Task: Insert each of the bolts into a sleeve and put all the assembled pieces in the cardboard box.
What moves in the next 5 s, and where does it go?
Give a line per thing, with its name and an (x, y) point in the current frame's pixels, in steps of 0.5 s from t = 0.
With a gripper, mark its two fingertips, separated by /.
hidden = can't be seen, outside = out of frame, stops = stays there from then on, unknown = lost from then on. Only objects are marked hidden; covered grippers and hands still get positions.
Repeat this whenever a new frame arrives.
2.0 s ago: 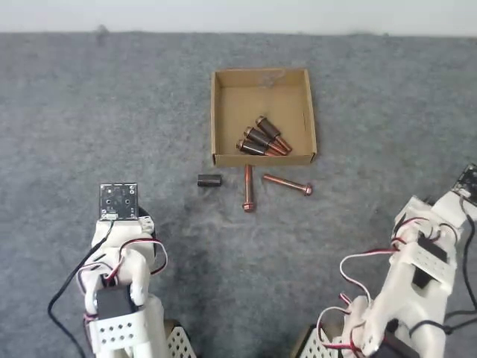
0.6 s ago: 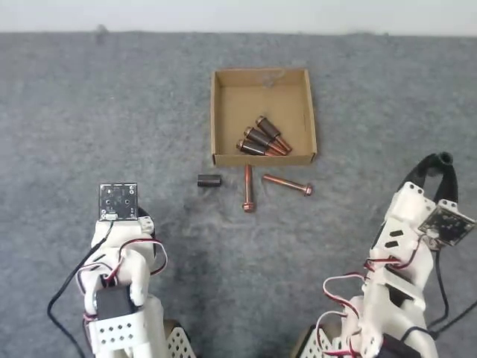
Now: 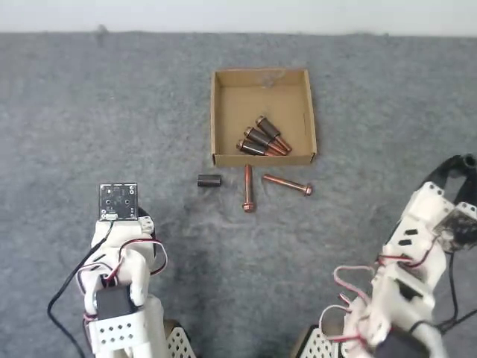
black sleeve: (469, 161) (472, 173) (466, 200) hidden hidden hidden hidden hidden hidden hidden hidden
left gripper: (124, 207)/(138, 207) (124, 207)/(138, 207) (131, 205)/(145, 205) (138, 196)/(153, 198) (158, 186)/(172, 190) (186, 177)/(200, 184) (233, 192)/(238, 207) (265, 177)/(268, 195) (289, 177)/(289, 194) (294, 179)/(293, 193) (296, 183)/(295, 192)
right gripper: (461, 157)/(475, 165) (465, 169)/(476, 177) (460, 196)/(471, 205) (451, 218)/(461, 227) (447, 225)/(456, 235) stops

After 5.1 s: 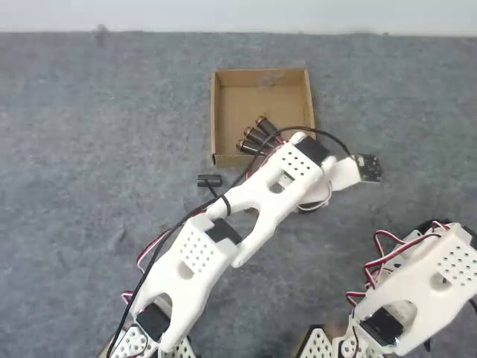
copper bolt: hidden hidden hidden hidden (125, 181) (116, 163) (168, 138) (212, 134) (224, 136) (225, 145) (226, 152)
black sleeve: hidden hidden (420, 177) (358, 152) (290, 161) (244, 183) (238, 186) stops
left gripper: (297, 183)/(295, 192) (277, 164)/(282, 170) (207, 169)/(214, 172) (141, 184)/(149, 184) (120, 176)/(129, 174) (111, 158)/(120, 155) (163, 135)/(174, 133) (206, 131)/(217, 130) (218, 133)/(230, 131) (219, 143)/(231, 142) (220, 150)/(232, 149)
right gripper: (447, 225)/(456, 235) (438, 213)/(448, 222) (415, 180)/(428, 185) (351, 153)/(365, 154) (283, 164)/(297, 159) (239, 188)/(251, 180) (233, 192)/(244, 183) stops

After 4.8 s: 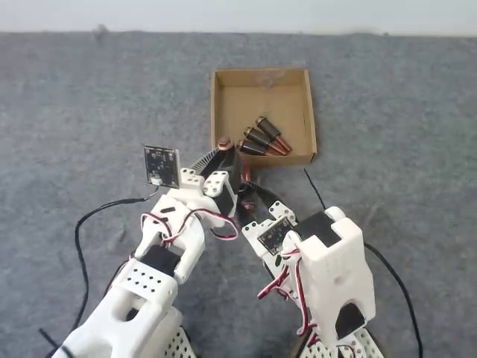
copper bolt: (225, 151) (227, 154) (229, 157) (229, 156) (229, 157) (236, 166) (246, 174) (251, 176) stops
black sleeve: (239, 186) hidden hidden hidden hidden hidden hidden hidden hidden (253, 178) (252, 177)
left gripper: (219, 148)/(231, 148) (221, 151)/(233, 151) (223, 153)/(235, 153) (223, 152)/(235, 152) (223, 153)/(235, 154) (230, 163)/(241, 164) (240, 170)/(251, 172) (245, 171)/(256, 174) (245, 172)/(260, 175) (244, 170)/(261, 174) (240, 168)/(257, 172)
right gripper: (235, 191)/(247, 183) (236, 190)/(248, 182) (238, 189)/(250, 181) (238, 189)/(250, 181) (239, 187)/(251, 179) (241, 186)/(253, 178) (245, 185)/(257, 177) stops

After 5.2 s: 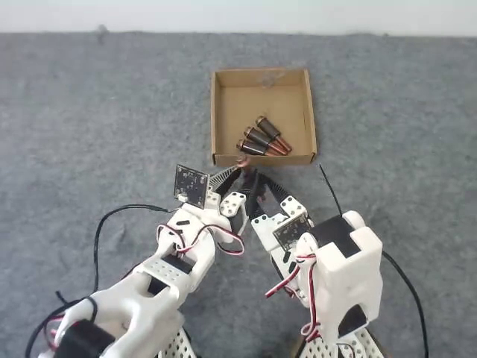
copper bolt: (253, 178) (257, 181) (261, 183) (264, 185) (264, 185) (264, 185) (273, 179) (287, 155) (287, 131) stops
black sleeve: (251, 177) (255, 178) (259, 179) (262, 180) (262, 180) (262, 180) (271, 174) (284, 149) (284, 125) (283, 123) (282, 120)
left gripper: (238, 168)/(255, 171) (236, 164)/(252, 167) (233, 160)/(250, 163) (219, 160)/(236, 162) (188, 164)/(204, 166) (156, 169)/(172, 169) (137, 192)/(153, 192) (135, 203)/(150, 203) stops
right gripper: (247, 183)/(259, 174) (249, 182)/(261, 173) (251, 182)/(264, 173) (253, 181)/(265, 172) (253, 181)/(265, 172) (253, 181)/(265, 172) (262, 173)/(275, 166) (276, 147)/(290, 142) (276, 123)/(290, 119) stops

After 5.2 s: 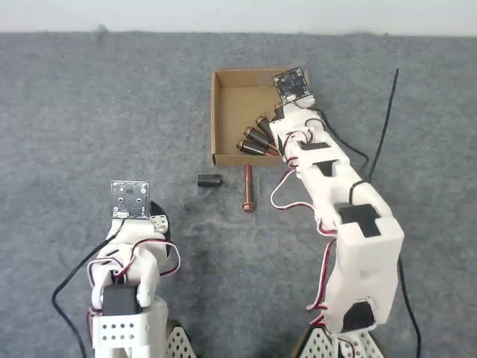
left gripper: (136, 201)/(151, 201) (136, 201)/(151, 201) (115, 195)/(130, 194) (107, 197)/(123, 195) (102, 200)/(118, 196) (102, 205)/(117, 199) (99, 209)/(114, 201) (95, 210)/(110, 200) stops
right gripper: (274, 121)/(288, 116) (273, 129)/(291, 122) (274, 131)/(292, 124) (254, 151)/(270, 142) (239, 170)/(253, 158) (226, 183)/(236, 168) (209, 187)/(220, 172) (205, 186)/(215, 172) (205, 184)/(212, 173) (218, 180)/(226, 170) (262, 165)/(273, 158)

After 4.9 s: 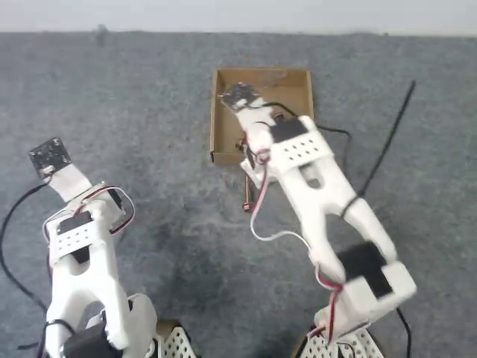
left gripper: (95, 210)/(110, 200) (96, 209)/(110, 200) (97, 209)/(111, 200) (97, 209)/(111, 200) (97, 209)/(111, 200) (97, 209)/(111, 200) (98, 209)/(112, 200) (110, 200)/(125, 192) (130, 184)/(146, 180) (150, 169)/(167, 168) (188, 176)/(204, 176)
right gripper: (254, 162)/(265, 154) (310, 185)/(322, 182) (363, 207)/(376, 209) (365, 212)/(378, 213) (363, 216)/(376, 217) (362, 216)/(375, 217) (361, 216)/(374, 216) (361, 215)/(374, 216) stops

